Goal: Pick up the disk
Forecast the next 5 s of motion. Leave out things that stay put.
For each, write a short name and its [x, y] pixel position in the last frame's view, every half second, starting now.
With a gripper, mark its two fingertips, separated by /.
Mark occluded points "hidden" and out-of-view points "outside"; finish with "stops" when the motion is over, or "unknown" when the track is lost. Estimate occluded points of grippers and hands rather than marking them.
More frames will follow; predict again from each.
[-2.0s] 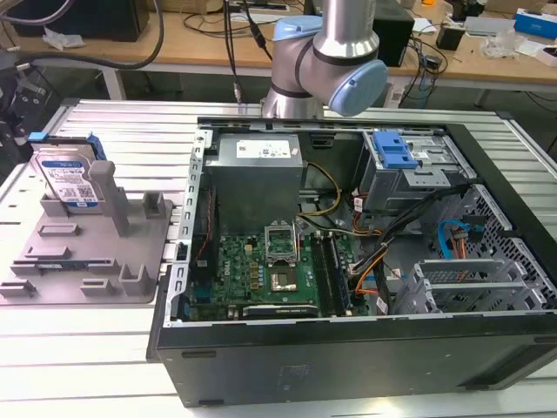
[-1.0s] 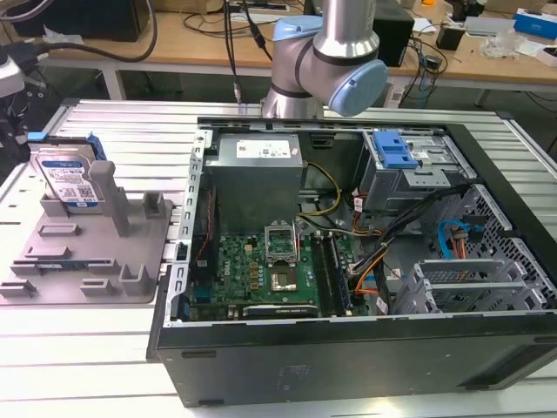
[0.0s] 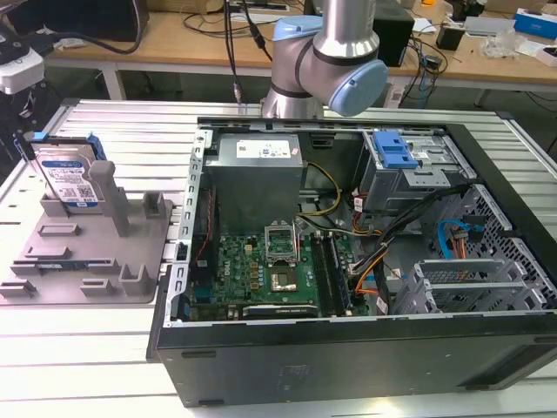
gripper: [32, 159]/[38, 135] [38, 156]/[37, 134] [40, 153]/[35, 133] [41, 151]/[31, 133] [39, 150]/[27, 135] [37, 149]/[23, 136] [34, 149]/[18, 140] [31, 149]/[13, 145] [31, 147]/[11, 146] [27, 145]/[13, 142] [23, 146]/[20, 134]

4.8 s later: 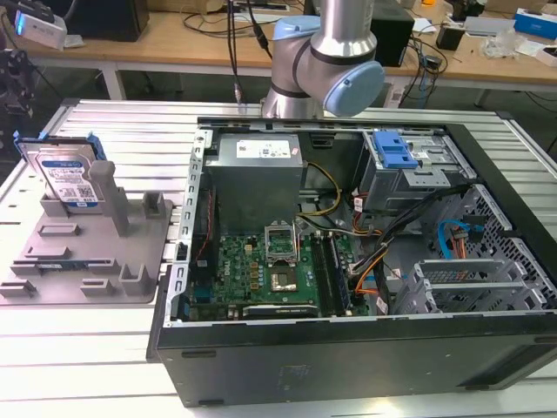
gripper: [24, 144]/[16, 137] [20, 149]/[27, 130] [17, 146]/[29, 126] [15, 143]/[29, 124] [14, 141]/[29, 121] [15, 141]/[30, 121] [16, 141]/[31, 121] [18, 142]/[33, 121] [19, 143]/[34, 121] [23, 148]/[38, 125] [27, 151]/[41, 129]

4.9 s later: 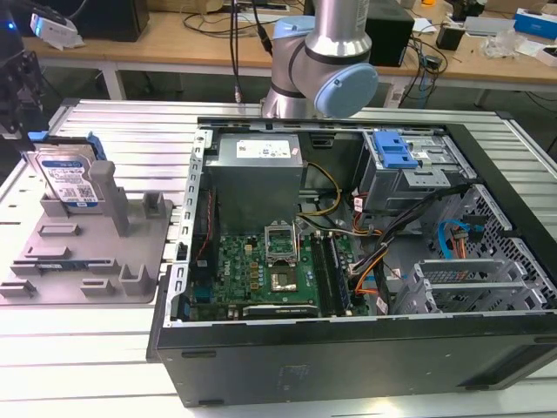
gripper: [26, 151]/[41, 128] [29, 154]/[44, 131] [31, 157]/[46, 134] [32, 158]/[47, 136] [34, 160]/[48, 138] [35, 162]/[49, 140] [37, 164]/[50, 141] [37, 165]/[50, 142] [37, 165]/[50, 144] [39, 164]/[47, 151] [40, 164]/[44, 156]

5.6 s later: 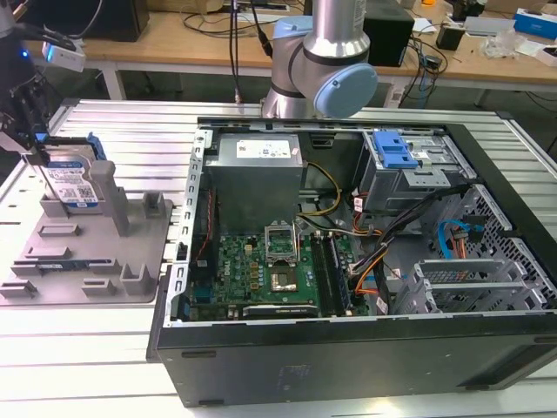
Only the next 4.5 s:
hard disk in blue caddy: [69, 173] [69, 173] [67, 170] [65, 165] [59, 150] [52, 135] [45, 120] [37, 100] [28, 76] [27, 72]
gripper: [40, 165]/[44, 157] [40, 165]/[44, 157] [38, 161]/[43, 153] [36, 155]/[40, 147] [26, 137]/[31, 129] [17, 119]/[22, 111] [8, 100]/[13, 93] [1, 76]/[2, 69] outside outside

